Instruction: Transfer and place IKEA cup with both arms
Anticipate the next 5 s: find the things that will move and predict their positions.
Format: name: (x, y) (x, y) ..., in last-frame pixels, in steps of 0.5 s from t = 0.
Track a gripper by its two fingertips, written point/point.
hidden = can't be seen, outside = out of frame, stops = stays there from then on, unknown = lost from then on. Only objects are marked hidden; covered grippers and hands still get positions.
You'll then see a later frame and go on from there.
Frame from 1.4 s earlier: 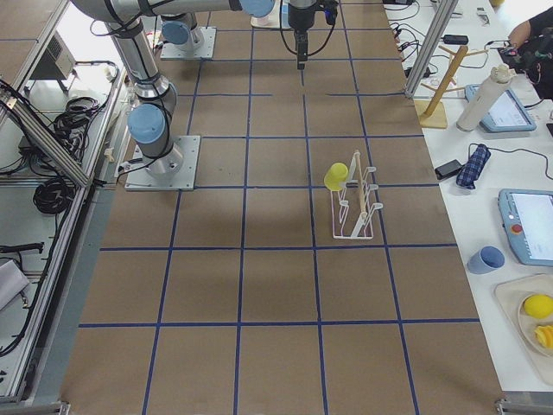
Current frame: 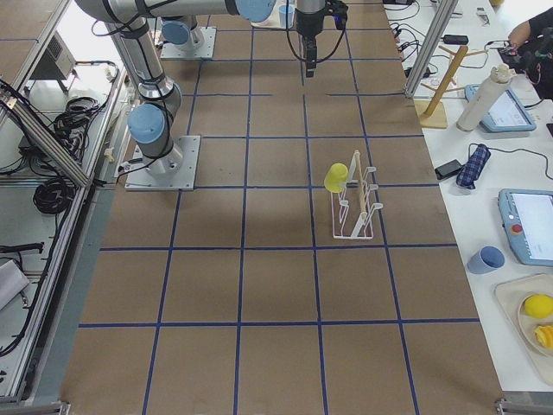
robot's right gripper: (307, 59)/(310, 77) (321, 91)/(326, 111) (337, 128)/(345, 148) (336, 143)/(349, 163) (331, 149)/(351, 165) (332, 158)/(353, 173) (331, 165)/(351, 179) (330, 166)/(350, 180) stops

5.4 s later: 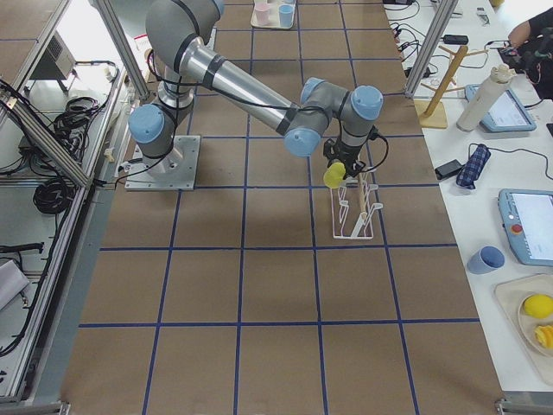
yellow cup: (334, 175) (328, 159) (322, 143) (316, 127) hidden hidden (304, 16) hidden hidden hidden hidden
robot's left gripper: outside outside outside outside outside outside (286, 12)/outside (281, 20)/(295, 1) (283, 21)/outside (280, 26)/(293, 3) (281, 24)/(291, 6)
robot's right gripper: (331, 167)/(345, 178) (332, 163)/(347, 174) (326, 143)/(341, 154) (311, 115)/(323, 129) (296, 81)/(302, 99) (290, 48)/(291, 68) (299, 22)/(295, 42) (298, 10)/(291, 29) (296, 7)/(288, 25) outside/(287, 18) outside/(286, 17)

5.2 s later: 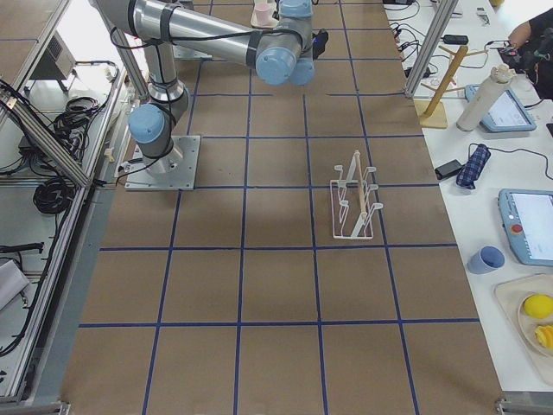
robot's left gripper: (281, 22)/(288, 7) (283, 12)/(283, 11) (285, 10)/(285, 9) (287, 16)/(287, 15) (284, 10)/(284, 10) outside outside outside outside stops
robot's right gripper: outside/(286, 17) outside/(285, 19) outside/(285, 21) (296, 1)/(284, 28) (284, 15)/(275, 44) (280, 42)/(275, 67) (288, 56)/(286, 76) (301, 56)/(302, 72) (310, 51)/(312, 67) (305, 47)/(307, 65) (299, 48)/(301, 65)

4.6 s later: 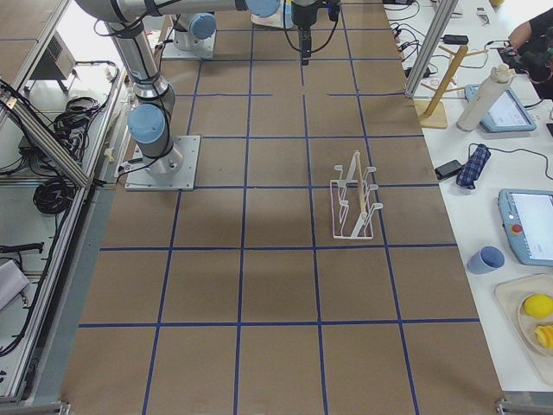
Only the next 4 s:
robot's left gripper: (295, 1)/(295, 1) outside outside (293, 1)/(292, 1) (291, 3)/(291, 3) (291, 3)/(290, 3) outside outside outside

